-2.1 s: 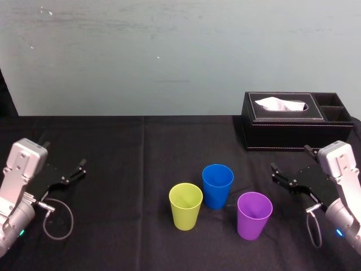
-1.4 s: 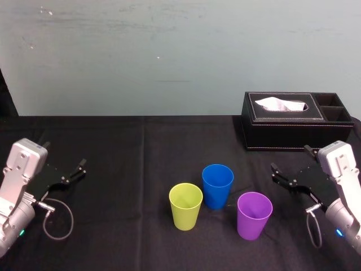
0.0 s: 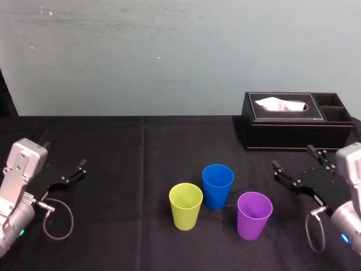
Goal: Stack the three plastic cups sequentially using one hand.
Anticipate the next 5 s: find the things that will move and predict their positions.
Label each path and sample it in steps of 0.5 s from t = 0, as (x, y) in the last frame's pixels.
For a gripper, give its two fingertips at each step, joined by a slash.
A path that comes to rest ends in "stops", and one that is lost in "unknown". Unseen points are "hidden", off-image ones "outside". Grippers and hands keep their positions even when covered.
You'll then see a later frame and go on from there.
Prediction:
purple plastic cup: (253, 215) (253, 215) (253, 215) (253, 215) (253, 213) (252, 213) (252, 213) (253, 213) (253, 206) (248, 190) (240, 172)
right gripper: (275, 162)/(310, 147) (284, 199)/(322, 185) (258, 239)/(291, 220) (251, 234)/(282, 216) (244, 226)/(274, 210) (239, 220)/(268, 204) (235, 215)/(264, 199) (236, 213)/(262, 200) (237, 207)/(262, 195) (233, 192)/(258, 180) (225, 173)/(251, 161)

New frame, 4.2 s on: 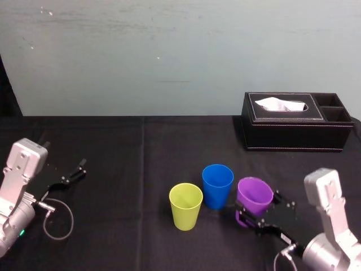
purple plastic cup: (253, 202) (245, 183) (237, 164) (230, 150) (225, 157) (223, 161) (219, 174) (217, 182) stops
right gripper: (237, 203)/(263, 191) (230, 185)/(255, 172) (222, 166)/(248, 153) (215, 152)/(241, 140) (210, 159)/(236, 146) (208, 163)/(234, 150) (207, 165)/(233, 148) (207, 165)/(233, 147) (210, 163)/(237, 144) (209, 177)/(236, 153) (196, 212)/(222, 186)

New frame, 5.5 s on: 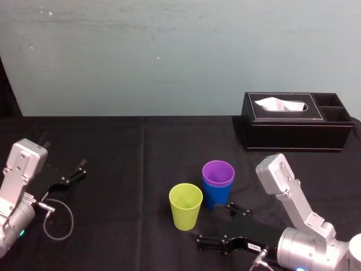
lime green plastic cup: (186, 205) (186, 205) (186, 205) (186, 205) (186, 205) (186, 205) (186, 205) (184, 207) (182, 207) (190, 196) (204, 179)
right gripper: (190, 233)/(216, 207) (184, 232)/(209, 207) (183, 229)/(207, 205) (180, 225)/(205, 202) (176, 221)/(200, 199) (172, 218)/(197, 197) (169, 217)/(194, 197) (169, 215)/(192, 199) (170, 214)/(191, 199) (177, 203)/(199, 187) (190, 185)/(214, 170)

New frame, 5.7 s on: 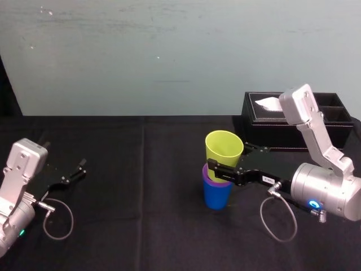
lime green plastic cup: (223, 155) (226, 154) (224, 152) (222, 153) (221, 158) (219, 161) (220, 164) (218, 178) stops
right gripper: (208, 161)/(234, 145) (212, 160)/(238, 144) (210, 157)/(236, 142) (208, 158)/(233, 144) (207, 163)/(231, 148) (206, 167)/(230, 152) (206, 166)/(230, 151) (206, 163)/(233, 144) (229, 148)/(260, 134) (253, 154)/(288, 149) (253, 160)/(288, 154)

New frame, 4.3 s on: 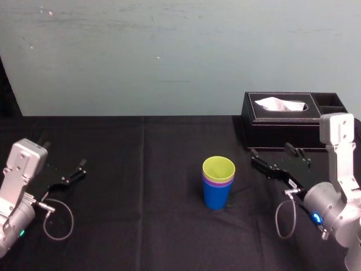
right gripper: (253, 151)/(288, 145) (253, 160)/(288, 154) stops

